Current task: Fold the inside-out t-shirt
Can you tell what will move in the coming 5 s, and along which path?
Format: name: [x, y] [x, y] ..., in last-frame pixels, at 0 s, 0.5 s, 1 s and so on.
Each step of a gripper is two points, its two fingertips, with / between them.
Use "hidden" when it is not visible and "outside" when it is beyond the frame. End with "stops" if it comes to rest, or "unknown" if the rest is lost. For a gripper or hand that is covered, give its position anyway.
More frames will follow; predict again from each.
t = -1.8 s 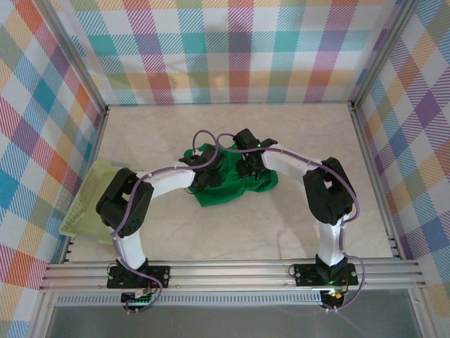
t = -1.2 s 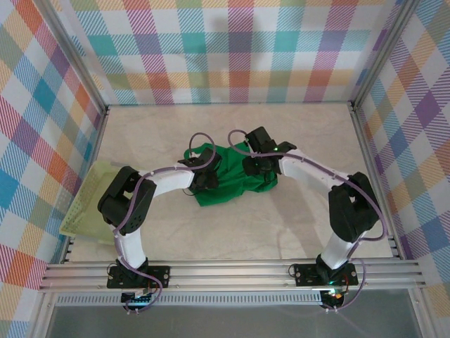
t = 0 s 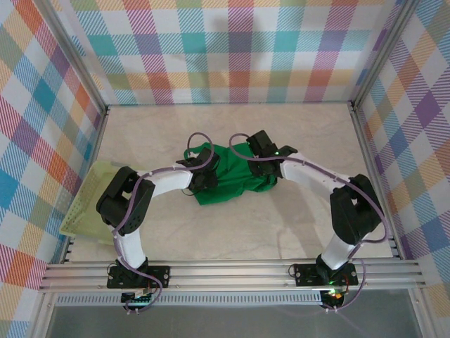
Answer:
green t-shirt: [228, 172] [228, 172] [228, 172] [228, 172] [227, 173] [223, 171] [214, 167] [205, 162] [205, 166] [212, 174] [216, 177]
robot's left gripper: [197, 182]/[210, 180] [197, 183]/[210, 181] [198, 183]/[211, 181] [198, 184]/[211, 181] [198, 184]/[211, 181] [190, 163]/[207, 158] [181, 160]/[198, 155] [185, 145]/[186, 145] [223, 135]/[223, 135] [239, 178]/[256, 182] [184, 172]/[204, 167]
robot's right gripper: [255, 166]/[264, 163] [253, 176]/[259, 175] [249, 173]/[256, 173] [249, 166]/[249, 166] [250, 170]/[257, 165] [254, 150]/[269, 148] [241, 156]/[257, 157] [237, 154]/[238, 154] [246, 144]/[246, 144] [278, 149]/[291, 154] [228, 176]/[244, 174]

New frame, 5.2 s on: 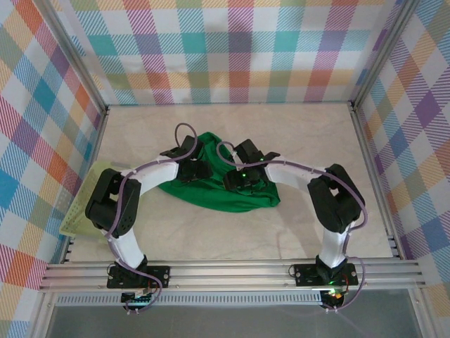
green t-shirt: [216, 177] [220, 177] [223, 176] [226, 177] [229, 179] [229, 181] stops
robot's left gripper: [192, 176]/[207, 173] [204, 175]/[218, 174] [211, 175]/[231, 177] [218, 169]/[234, 173] [229, 175]/[229, 176] [222, 183]/[222, 183] [220, 179]/[220, 179] [220, 180]/[220, 180] [207, 176]/[216, 174] [201, 172]/[221, 176] [219, 179]/[231, 182]
robot's right gripper: [228, 184]/[240, 180] [248, 166]/[248, 166] [251, 161]/[251, 161] [257, 160]/[258, 160] [271, 161]/[271, 161] [261, 162]/[271, 162] [237, 179]/[248, 177] [243, 181]/[245, 181] [255, 171]/[256, 171] [253, 175]/[254, 175] [253, 173]/[253, 173]

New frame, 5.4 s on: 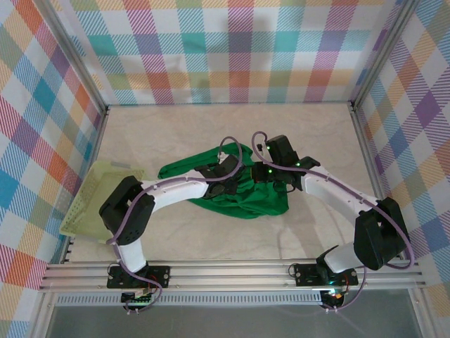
robot's left gripper: [221, 181]/[230, 183] [223, 181]/[223, 181] [226, 177]/[226, 177] [226, 174]/[226, 174] [226, 174]/[226, 174] [226, 173]/[226, 173] [212, 167]/[212, 167] [203, 178]/[218, 180] [213, 184]/[227, 187] [221, 178]/[234, 178] [227, 179]/[230, 179]
robot's right gripper: [253, 173]/[253, 173] [256, 172]/[256, 172] [256, 168]/[264, 167] [241, 186]/[249, 184] [242, 184]/[254, 181] [247, 183]/[248, 183] [254, 173]/[254, 173] [253, 189]/[256, 188] stops

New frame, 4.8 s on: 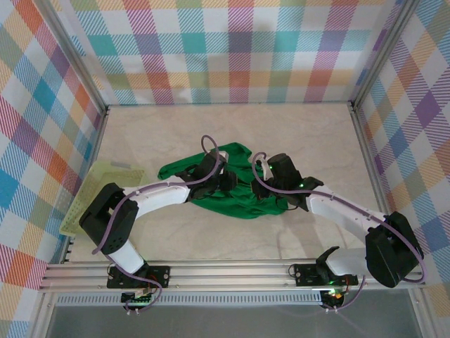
robot's left gripper: [226, 179]/[233, 179] [226, 178]/[226, 178] [216, 178]/[216, 178] [218, 180]/[219, 180] [221, 180]/[221, 180] [221, 180]/[221, 180] [223, 177]/[223, 177] [223, 177]/[223, 177] [223, 177]/[223, 177] [218, 166]/[218, 166] [208, 166]/[220, 168]
robot's right gripper: [252, 186]/[254, 185] [254, 184]/[255, 183] [247, 179]/[254, 177] [234, 187]/[248, 178] [235, 174]/[247, 167] [240, 177]/[249, 171] [231, 186]/[242, 178] [235, 174]/[242, 170] [239, 171]/[243, 170] [243, 166]/[243, 166] [240, 162]/[240, 162]

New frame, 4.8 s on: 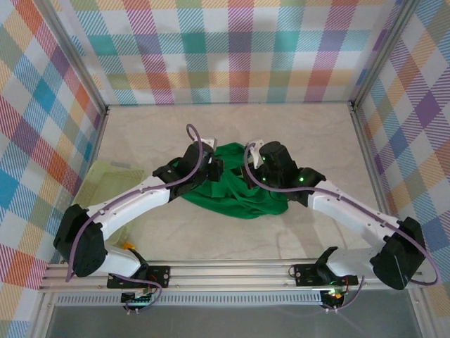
robot's left gripper: [213, 163]/[219, 163] [219, 170]/[229, 174] [230, 172]/[240, 176] [228, 165]/[240, 170] [234, 167]/[241, 170] [236, 170]/[243, 175] [239, 169]/[245, 174] [238, 173]/[243, 176] [238, 175]/[242, 178] [239, 177]/[239, 177] [231, 167]/[232, 167]
robot's right gripper: [243, 168]/[244, 168] [236, 159]/[237, 159] [237, 161]/[238, 161] [239, 161]/[240, 161] [240, 161]/[240, 161] [238, 163]/[239, 163] [238, 164]/[238, 164] [240, 162]/[241, 161] [243, 159]/[243, 159] [242, 160]/[244, 160] [250, 169]/[264, 167]

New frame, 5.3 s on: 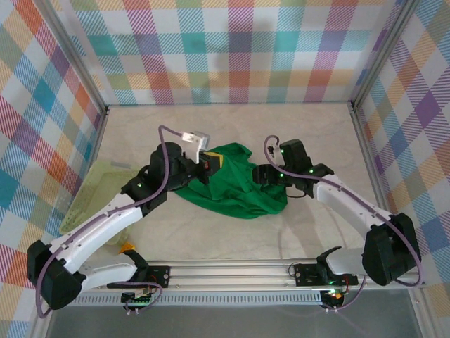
robot's left gripper: [221, 157]/[221, 157] [207, 157]/[207, 157] [200, 158]/[201, 158] [185, 169]/[185, 169] [178, 176]/[179, 176] [184, 164]/[184, 164] [197, 160]/[197, 160] [194, 162]/[194, 162] [195, 163]/[197, 162] [187, 170]/[196, 165] [179, 169]/[188, 163]
robot's right gripper: [255, 175]/[270, 174] [251, 178]/[264, 179] [241, 182]/[254, 179] [245, 189]/[259, 186] [245, 184]/[249, 184] [274, 150]/[275, 150] [266, 157]/[267, 157] [260, 158]/[271, 159] [258, 163]/[268, 165] [266, 165]/[269, 166] [259, 157]/[271, 157]

